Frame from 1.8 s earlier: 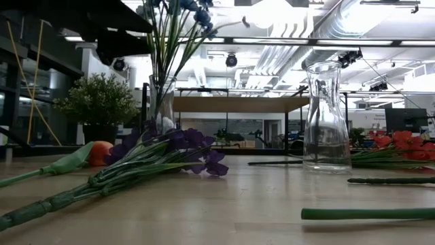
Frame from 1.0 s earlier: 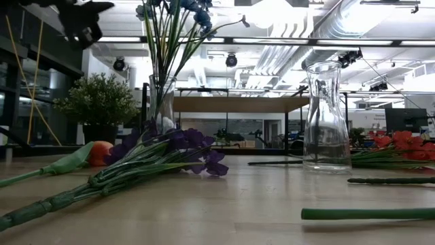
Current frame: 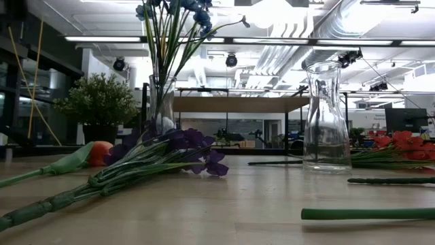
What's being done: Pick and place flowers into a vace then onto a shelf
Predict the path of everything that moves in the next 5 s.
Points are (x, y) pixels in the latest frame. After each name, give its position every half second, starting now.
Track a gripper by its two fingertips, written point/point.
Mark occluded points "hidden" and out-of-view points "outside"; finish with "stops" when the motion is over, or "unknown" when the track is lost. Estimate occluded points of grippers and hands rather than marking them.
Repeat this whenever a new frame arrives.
black robot gripper: outside outside (42, 69)/(0, 105) (73, 84)/(36, 118) (71, 87)/(36, 119) (71, 106)/(31, 142) (73, 130)/(29, 158) (75, 156)/(27, 173) (70, 158)/(27, 174) (52, 167)/(30, 173) (52, 170)/(37, 171)

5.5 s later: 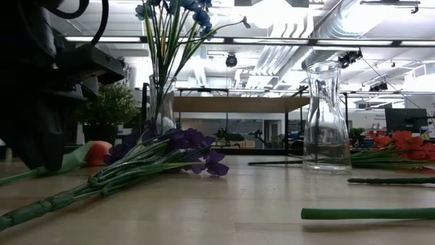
orange tulip with green stem: (61, 163) (61, 163) (62, 163) (53, 123) (44, 82) (40, 41) (51, 5) hidden hidden hidden hidden

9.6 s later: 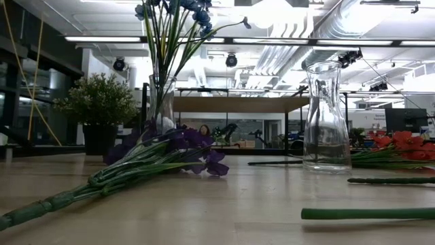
orange tulip with green stem: hidden hidden hidden hidden hidden (111, 0) (119, 0) (123, 2) (125, 10) (133, 12) (137, 15)

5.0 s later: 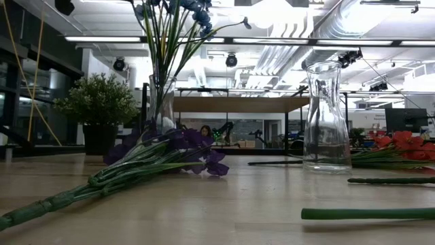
orange tulip with green stem: (137, 15) (137, 17) (138, 20) (137, 25) (137, 29) (137, 35) (137, 41) (142, 46) (145, 50) stops
black robot gripper: (133, 0)/(135, 0) (135, 3)/(137, 1) (137, 5)/(139, 1) (137, 12)/(138, 8) (135, 16)/(137, 12) (135, 20)/(137, 16) (134, 25)/(137, 22) (131, 29)/(139, 23) (127, 29)/(140, 22) (122, 20)/(136, 14) outside

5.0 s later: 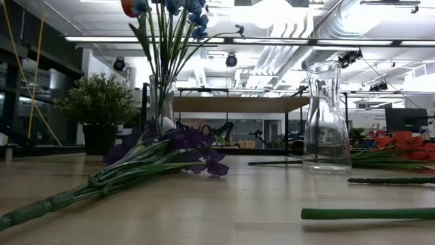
black robot gripper: outside outside outside outside outside outside outside outside (116, 51)/(60, 68) (109, 96)/(51, 107) (99, 153)/(40, 155)

